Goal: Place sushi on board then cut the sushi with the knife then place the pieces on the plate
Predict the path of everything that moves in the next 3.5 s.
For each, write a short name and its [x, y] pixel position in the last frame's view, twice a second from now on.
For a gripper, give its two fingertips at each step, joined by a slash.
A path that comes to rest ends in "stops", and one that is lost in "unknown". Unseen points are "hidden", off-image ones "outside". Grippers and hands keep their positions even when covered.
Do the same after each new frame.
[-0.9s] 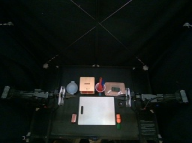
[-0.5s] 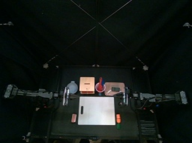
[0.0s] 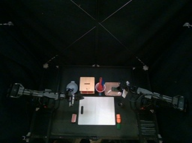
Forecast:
dark green sushi roll: [116, 89] [116, 89] [116, 89] [116, 89] [116, 89] [114, 89] [113, 91] [112, 96]
right gripper: [116, 89]/[116, 87] [116, 91]/[118, 86] [116, 92]/[117, 86] [117, 92]/[118, 86] [117, 92]/[117, 87] [115, 91]/[117, 88] [114, 93]/[115, 90] [112, 98]/[114, 95]

